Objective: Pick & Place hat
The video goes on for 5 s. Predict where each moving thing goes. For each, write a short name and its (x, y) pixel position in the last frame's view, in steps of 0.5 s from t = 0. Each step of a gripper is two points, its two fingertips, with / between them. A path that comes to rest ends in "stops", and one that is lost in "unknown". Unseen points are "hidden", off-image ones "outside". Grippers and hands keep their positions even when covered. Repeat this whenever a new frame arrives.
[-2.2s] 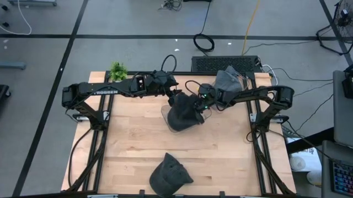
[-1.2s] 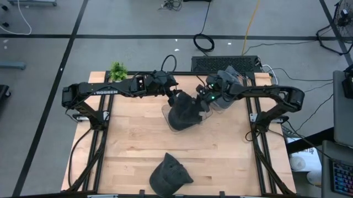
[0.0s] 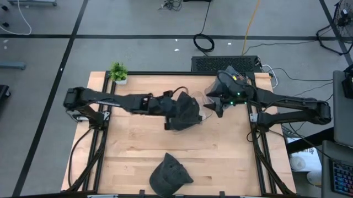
dark gray baseball cap: (169, 175) (169, 175) (169, 175) (169, 175) (169, 175) (169, 175) (169, 175) (169, 175) (169, 175) (172, 171) (177, 165)
robot's left gripper: (181, 111)/(181, 111) (188, 117)/(188, 117) (190, 112)/(190, 112) (190, 118)/(190, 118) (190, 120)/(190, 120) (189, 113)/(189, 114) (181, 118)/(180, 121) (169, 157)/(168, 168) (161, 195)/outside (155, 194)/outside (159, 173)/(162, 182)
robot's right gripper: (204, 105)/(207, 96) (204, 107)/(206, 98) (203, 107)/(206, 98) (203, 107)/(206, 98) (203, 107)/(205, 98) (203, 107)/(205, 98) (203, 112)/(204, 103) (203, 116)/(204, 106) (203, 117)/(204, 109) (205, 120)/(205, 112) (207, 129)/(204, 121)

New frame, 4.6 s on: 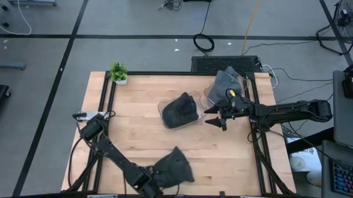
dark gray baseball cap: (173, 169) (178, 164) (178, 164) (180, 158) (182, 154) (186, 151) (188, 150) (193, 151) (198, 152) (205, 151) (213, 150)
robot's left gripper: (155, 185)/(156, 195) (159, 173)/(162, 182) (158, 174)/(164, 180) (165, 166)/(171, 169) (161, 161)/(167, 162) (167, 153)/(173, 155) (168, 147)/(175, 150) (171, 145)/(177, 149) (177, 148)/(183, 151) (192, 151)/(194, 153) (197, 152)/(197, 152)
robot's right gripper: (205, 121)/(204, 113) (207, 130)/(204, 122) (209, 134)/(204, 126) (210, 135)/(204, 127) (210, 137)/(205, 128) stops

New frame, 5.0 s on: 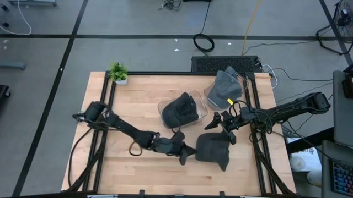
dark gray baseball cap: (213, 150) (194, 113) (194, 111) (192, 111) (187, 113) (182, 109) (179, 105) (182, 107) (184, 109) stops
robot's left gripper: (197, 152)/(197, 152) (175, 122)/(175, 122) (174, 110)/(174, 111) (176, 117)/(176, 117) (171, 118)/(171, 118) (162, 112)/(162, 112) (164, 110)/(164, 110) (168, 117)/(168, 117) (169, 117)/(169, 117) (169, 118)/(172, 120) (169, 120)/(173, 124)
robot's right gripper: (210, 138)/(205, 129) (213, 141)/(206, 131) (213, 141)/(206, 132) (204, 123)/(205, 115) (207, 120)/(208, 112) (213, 122)/(212, 114) stops

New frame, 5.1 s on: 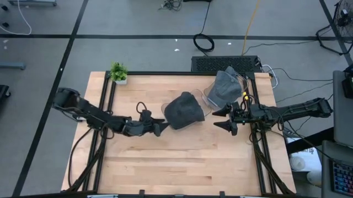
robot's left gripper: (166, 120)/(171, 124) (165, 117)/(170, 121) (172, 113)/(173, 113) (177, 115)/(177, 115) (178, 111)/(178, 112) (156, 116)/(156, 117) (146, 132)/(146, 133) (142, 125)/(141, 127) stops
robot's right gripper: (214, 123)/(213, 115) (214, 123)/(213, 114) (214, 123)/(213, 114) (214, 123)/(213, 115) (214, 124)/(213, 115) (233, 130)/(224, 119) (233, 130)/(227, 117) (225, 120)/(225, 107) (222, 119)/(223, 107) (220, 122)/(221, 110) (221, 122)/(221, 110)

